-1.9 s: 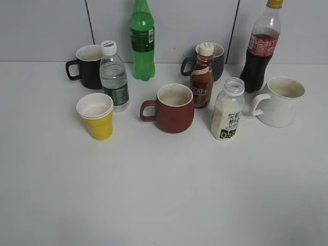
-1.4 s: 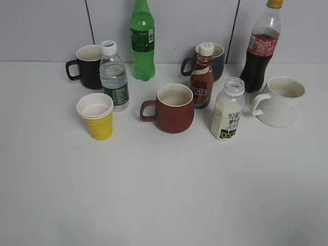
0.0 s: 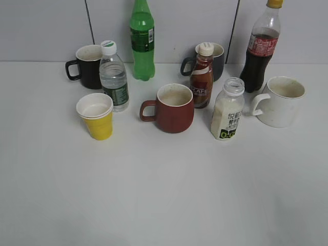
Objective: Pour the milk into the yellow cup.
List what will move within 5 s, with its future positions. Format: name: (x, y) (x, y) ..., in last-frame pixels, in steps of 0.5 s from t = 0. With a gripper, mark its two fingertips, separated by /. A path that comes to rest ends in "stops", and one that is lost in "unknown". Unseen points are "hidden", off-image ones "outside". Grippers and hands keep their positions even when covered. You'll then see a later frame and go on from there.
robot's left gripper: outside outside (26, 86)/(38, 88) (57, 118)/(69, 124) (69, 130)/(90, 140) (85, 126)/(103, 137) (95, 118)/(112, 130) (102, 116)/(118, 128) (102, 114)/(119, 126) (104, 115)/(117, 124) (101, 113)/(118, 125)
robot's right gripper: outside outside (254, 78)/(282, 69) (234, 113)/(258, 103) (226, 124)/(248, 115) (226, 129)/(249, 120) (227, 130)/(249, 121) (229, 129)/(252, 121) stops

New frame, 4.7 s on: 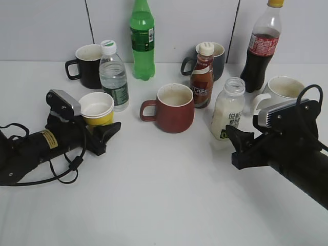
open milk bottle: (228, 110) (228, 110) (228, 110) (228, 110) (228, 109) (225, 107) (222, 106) (225, 108) (233, 111) (238, 114) (238, 115)
robot's left gripper: (103, 115)/(118, 125) (100, 113)/(117, 124) (100, 109)/(117, 121) (102, 111)/(114, 119) stops
robot's right gripper: (230, 128)/(253, 120) (230, 128)/(253, 120) (230, 128)/(253, 120) (230, 127)/(253, 120) (218, 126)/(240, 120) (212, 121)/(233, 115) (209, 117)/(229, 112) (212, 117)/(231, 110) (224, 128)/(245, 123) (224, 128)/(245, 123) (222, 127)/(247, 120)

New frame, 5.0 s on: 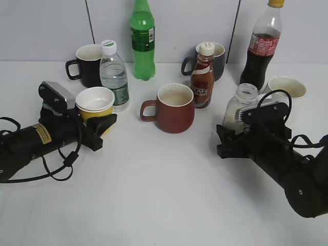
yellow paper cup: (96, 110) (97, 111) (97, 107) (119, 103) (141, 104) (152, 108) (161, 111) (163, 114) stops
open milk bottle: (238, 115) (236, 113) (239, 104) (218, 68) (194, 58) (191, 62) (192, 66) (191, 64) (190, 63) stops
robot's left gripper: (103, 109)/(114, 117) (103, 110)/(114, 118) (105, 108)/(116, 117) (129, 100)/(140, 110) (150, 104)/(161, 114) (167, 107)/(178, 118) (171, 109)/(182, 121) (173, 112)/(183, 124) stops
robot's right gripper: (222, 127)/(247, 120) (220, 121)/(241, 115) (225, 116)/(244, 110) (200, 77)/(218, 65) (180, 66)/(192, 46) (184, 69)/(188, 45) (186, 68)/(187, 45) (187, 64)/(186, 40) stops

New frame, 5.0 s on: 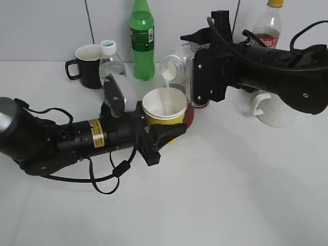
yellow paper cup: (165, 115) (151, 108) (136, 103) (119, 109) (107, 113) (109, 115) stops
open milk bottle: (190, 63) (197, 48) (207, 44) (225, 74) (238, 97) (236, 100) (234, 101) (230, 109) stops
robot's left gripper: (175, 114)/(184, 127) (170, 105)/(181, 117) (136, 102)/(147, 111) (112, 104)/(123, 111) (114, 115)/(125, 122) (115, 117)/(128, 125) (107, 115)/(125, 125) (100, 126)/(119, 135) (86, 130)/(106, 139) (67, 120)/(89, 130) (47, 136)/(74, 142)
robot's right gripper: (186, 62)/(186, 38) (183, 61)/(193, 38) (201, 59)/(220, 49) (226, 94)/(245, 88) (218, 109)/(235, 103) (217, 108)/(234, 102) (216, 110)/(232, 103) (212, 117)/(228, 110) (213, 122)/(234, 114) (222, 131)/(243, 125) (233, 137)/(258, 128)

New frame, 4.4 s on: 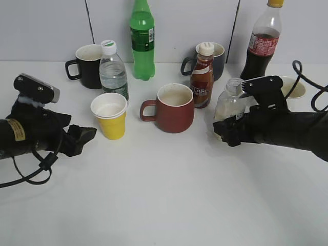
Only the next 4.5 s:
robot's left gripper: (69, 121)/(92, 131) (53, 133)/(79, 140) outside/(6, 141) outside outside outside outside outside stops
robot's right gripper: (219, 128)/(240, 122) (231, 136)/(255, 127) (278, 148)/(304, 133) outside outside outside outside outside stops

